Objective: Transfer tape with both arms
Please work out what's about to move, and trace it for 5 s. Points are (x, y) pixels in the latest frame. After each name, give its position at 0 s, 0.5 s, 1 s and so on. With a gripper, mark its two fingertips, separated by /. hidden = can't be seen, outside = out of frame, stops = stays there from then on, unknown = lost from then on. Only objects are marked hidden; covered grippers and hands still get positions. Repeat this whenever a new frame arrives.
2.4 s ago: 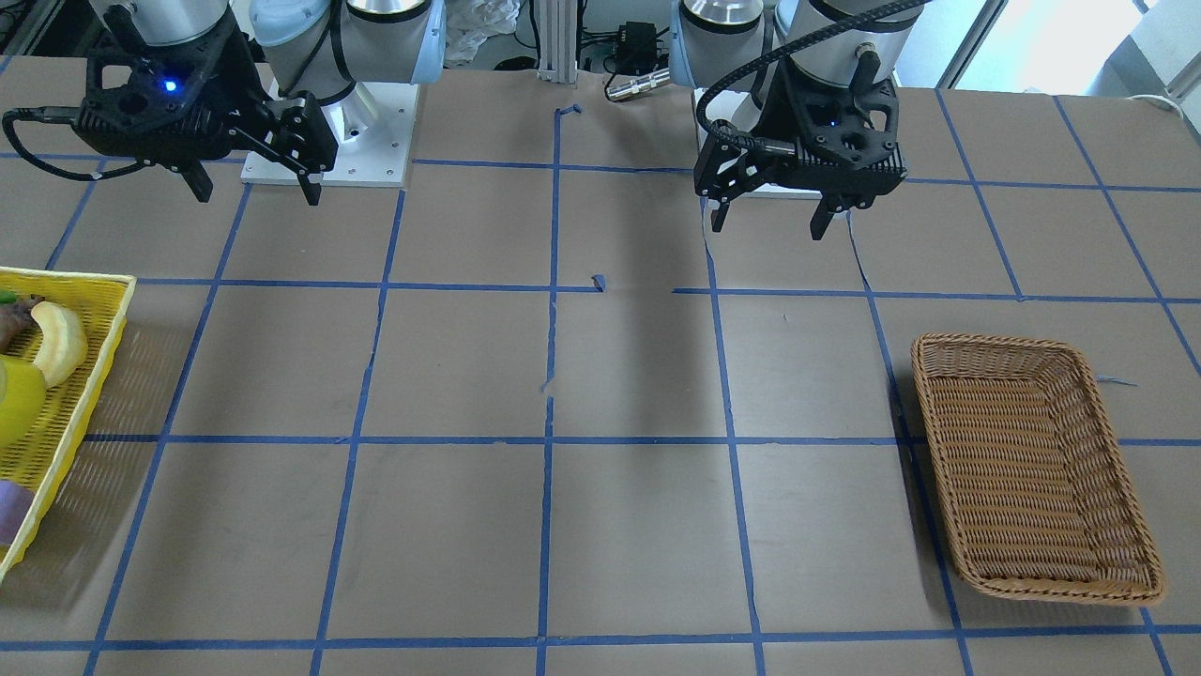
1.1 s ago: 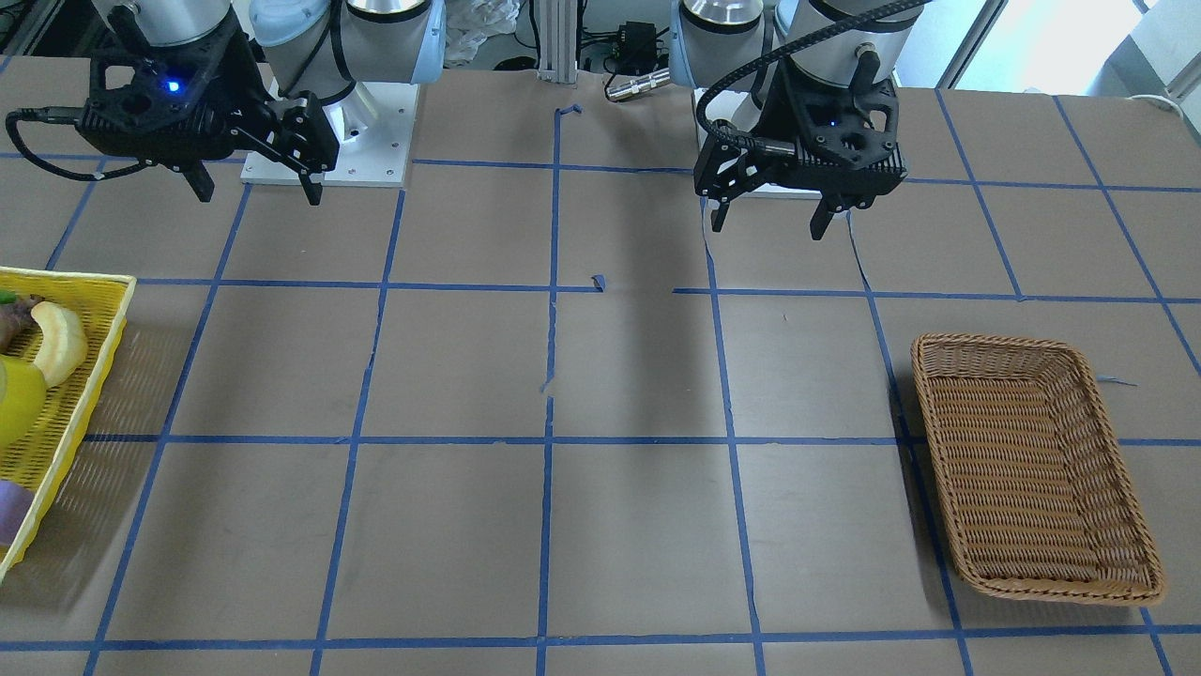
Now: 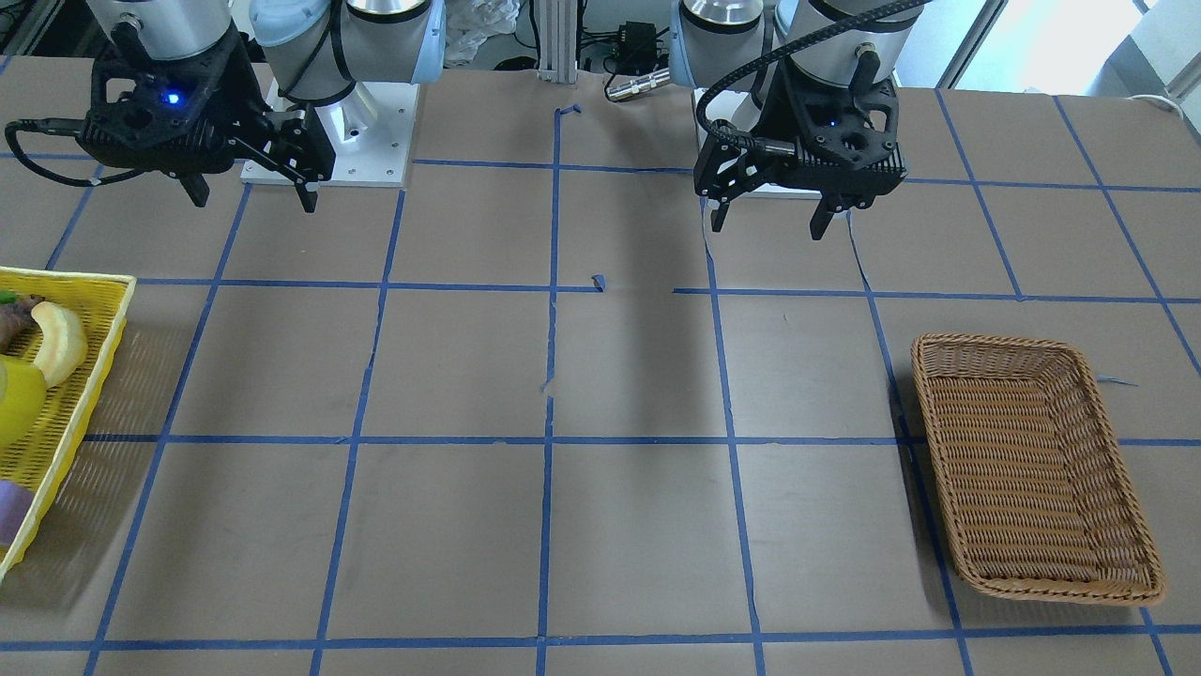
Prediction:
yellow tape roll: (8, 400) (8, 400) (8, 400) (8, 400) (8, 400) (8, 400) (8, 400) (8, 400) (5, 393) (32, 386) (135, 401)
robot's right gripper: (308, 206)/(208, 200) (322, 207)/(223, 204) (327, 207)/(229, 205) (324, 207)/(227, 205) (286, 231)/(188, 229) (138, 271)/(42, 278) (25, 339)/outside (33, 383)/outside (36, 387)/outside outside (72, 353)/(51, 355)

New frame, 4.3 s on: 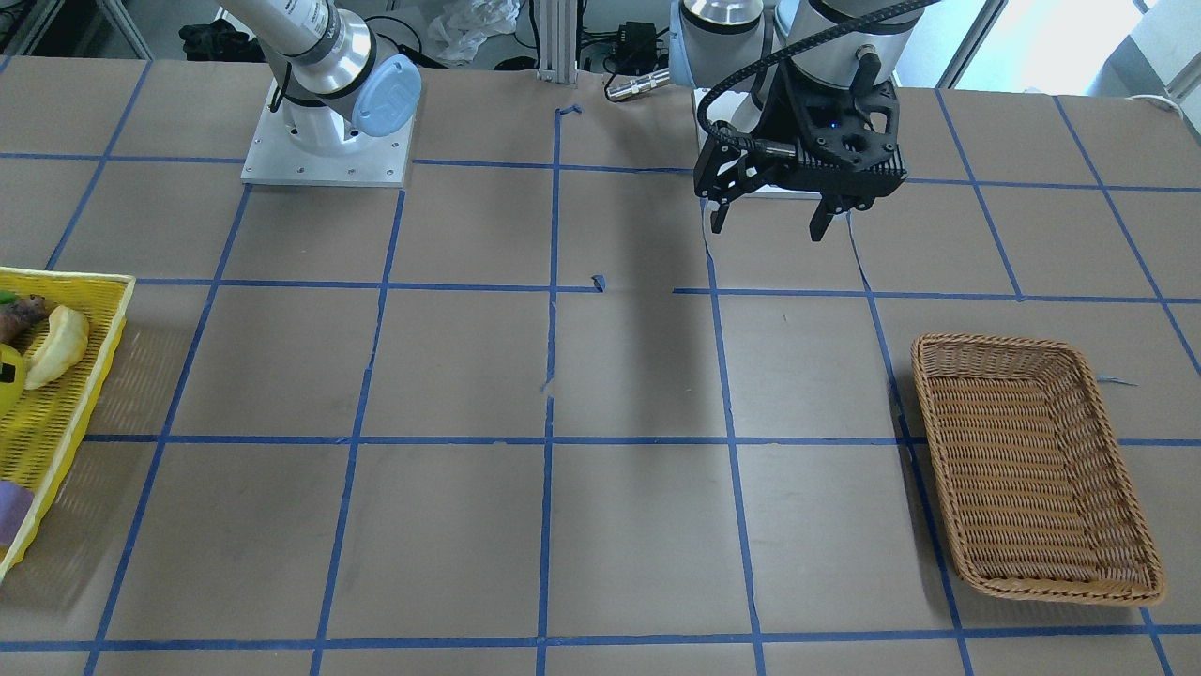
yellow tape roll: (0, 381) (103, 396) (208, 412) (342, 443) (477, 473) (545, 489) (549, 492) (553, 494) (568, 491) (583, 488) (664, 476)
robot's left gripper: (808, 236)/(718, 229) (809, 236)/(718, 229) (813, 241)/(723, 232) (811, 299)/(731, 284) (749, 357)/(684, 343) (736, 373)/(679, 376) (718, 395)/(667, 412) (645, 436)/(595, 464) (598, 459)/(550, 488) (588, 474)/(574, 480) (705, 463)/(689, 466)
robot's right gripper: (6, 378)/outside (13, 347)/outside (267, 395)/(246, 396) (480, 466)/(461, 466) (574, 494)/(557, 494) (599, 488)/(577, 487) (566, 461)/(485, 459) (339, 378)/(242, 376) (244, 272)/(138, 269) (288, 256)/(186, 249) (313, 238)/(212, 232)

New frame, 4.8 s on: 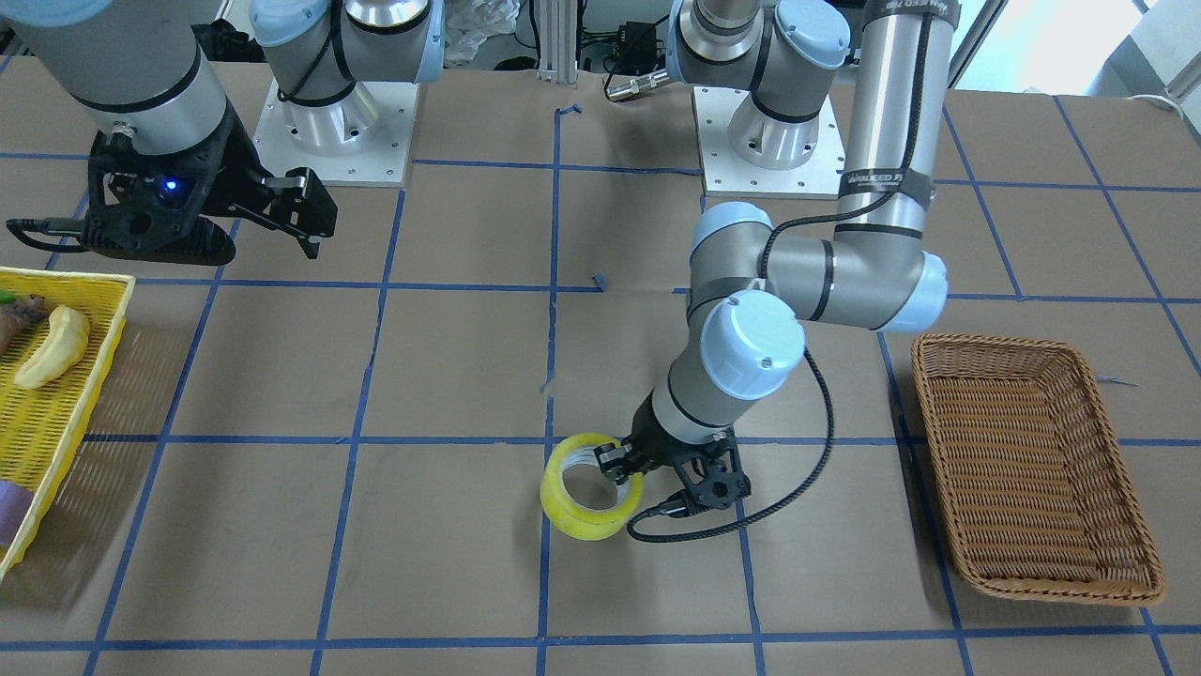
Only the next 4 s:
yellow tape roll: (591, 486) (746, 464) (902, 442) (1024, 431) (1010, 462) stops
robot's left gripper: (628, 473)/(613, 477) (828, 440)/(811, 440) (1025, 418)/(1007, 413) (1072, 447)/(1054, 442) (1080, 469)/(1030, 451) (1035, 401)/(955, 378) (909, 308)/(819, 300) (824, 257)/(731, 251) (824, 247)/(731, 241)

